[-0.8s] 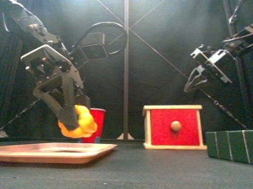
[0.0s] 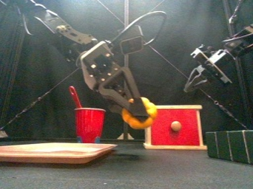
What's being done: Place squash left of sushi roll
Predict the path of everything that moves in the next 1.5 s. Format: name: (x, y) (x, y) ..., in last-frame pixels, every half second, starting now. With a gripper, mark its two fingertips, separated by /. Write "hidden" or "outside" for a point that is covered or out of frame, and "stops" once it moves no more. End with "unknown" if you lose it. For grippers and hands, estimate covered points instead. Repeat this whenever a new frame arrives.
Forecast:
yellow toy squash: (140, 113) (158, 135) (158, 141) (159, 141)
robot's left gripper: (141, 114)/(142, 107) (151, 128)/(153, 123) (151, 133)/(154, 128) (154, 122)/(158, 114)

